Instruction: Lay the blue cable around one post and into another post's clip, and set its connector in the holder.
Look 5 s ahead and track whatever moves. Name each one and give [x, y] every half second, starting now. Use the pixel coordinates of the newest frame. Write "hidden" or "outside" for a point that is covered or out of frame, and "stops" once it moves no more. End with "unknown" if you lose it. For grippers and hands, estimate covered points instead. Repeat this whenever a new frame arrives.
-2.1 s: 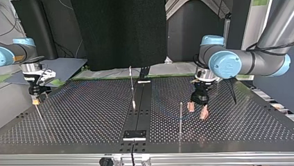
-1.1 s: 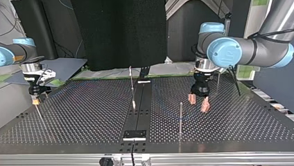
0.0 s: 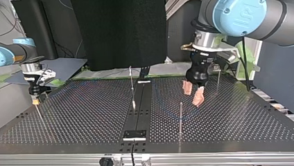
robot's left gripper: [193, 90] [191, 81] [192, 72] [197, 74] [196, 79] [196, 80] [194, 77] [181, 68] [163, 55] [167, 48] [174, 39]

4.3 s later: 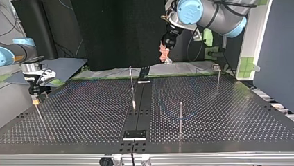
robot's left gripper: [164, 50] [172, 43] [176, 34] [176, 30] [172, 38] [175, 43] [179, 42] [178, 42] [181, 43] stops

